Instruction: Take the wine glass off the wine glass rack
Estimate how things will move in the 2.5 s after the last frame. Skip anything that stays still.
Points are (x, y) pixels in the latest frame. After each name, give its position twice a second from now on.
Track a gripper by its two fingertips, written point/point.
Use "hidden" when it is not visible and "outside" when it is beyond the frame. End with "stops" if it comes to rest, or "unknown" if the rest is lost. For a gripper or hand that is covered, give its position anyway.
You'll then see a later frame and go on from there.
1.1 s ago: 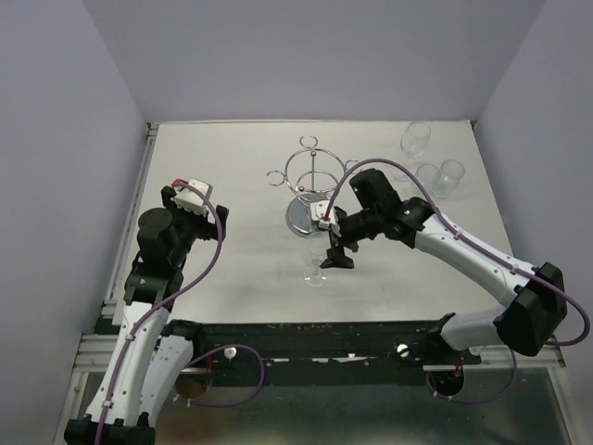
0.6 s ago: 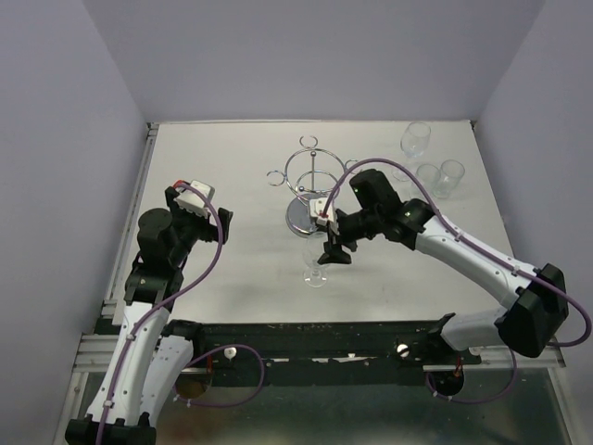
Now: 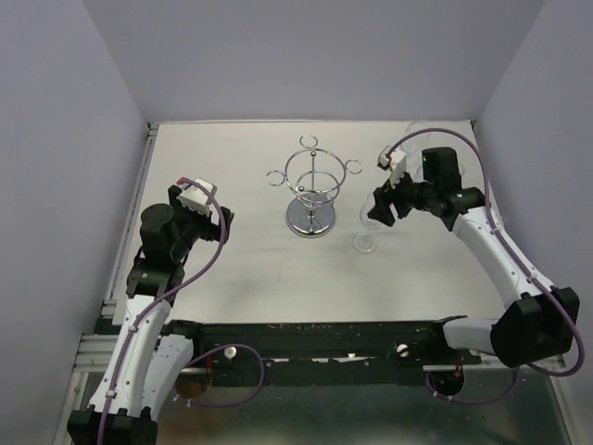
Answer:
clear wine glass: (371, 220) (389, 184) (389, 172) stops
robot's left gripper: (202, 199)/(232, 212) (199, 199)/(230, 213) (193, 201)/(224, 214) (192, 201)/(224, 215) (194, 198)/(224, 212) (201, 184)/(230, 195)
robot's right gripper: (369, 213)/(383, 196) (387, 172)/(404, 160) (386, 159)/(404, 149) (386, 158)/(408, 147) (387, 149)/(413, 139) (409, 157)/(442, 152)

